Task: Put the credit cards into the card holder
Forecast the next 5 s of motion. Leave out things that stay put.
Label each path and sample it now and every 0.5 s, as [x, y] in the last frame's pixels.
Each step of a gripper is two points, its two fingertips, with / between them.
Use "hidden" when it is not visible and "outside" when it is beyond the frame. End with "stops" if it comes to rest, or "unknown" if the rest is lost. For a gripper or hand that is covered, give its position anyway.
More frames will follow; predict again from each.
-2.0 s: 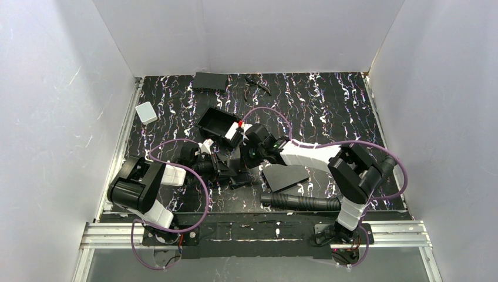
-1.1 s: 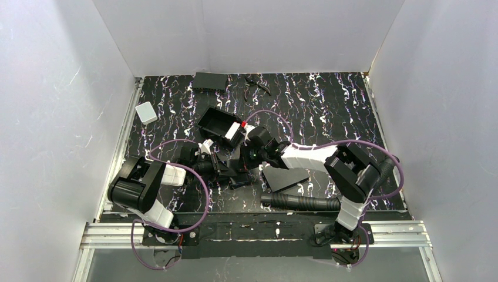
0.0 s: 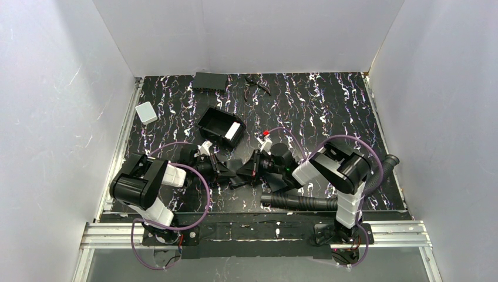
black card holder wallet: [237, 173] [235, 173] [233, 174] [230, 173] [227, 173] [225, 172] [225, 171] [192, 173] [162, 178] [156, 184] [151, 190]
robot's left gripper: [235, 177]/[235, 177] [234, 178]/[234, 177] [232, 177]/[232, 177] [227, 178]/[228, 178] [224, 177]/[224, 176] [224, 177]/[224, 176] [223, 176]/[223, 175] [200, 171]/[201, 170] [155, 187]/[155, 186] [149, 210]/[147, 188] [155, 141]/[171, 124]
robot's right gripper: [239, 172]/[239, 172] [238, 172]/[238, 172] [236, 172]/[236, 172] [231, 172]/[231, 172] [227, 171]/[227, 171] [228, 170]/[228, 170] [234, 157]/[244, 155] [243, 155]/[255, 149] [249, 158]/[261, 152] [250, 156]/[263, 150] [259, 121]/[280, 113]

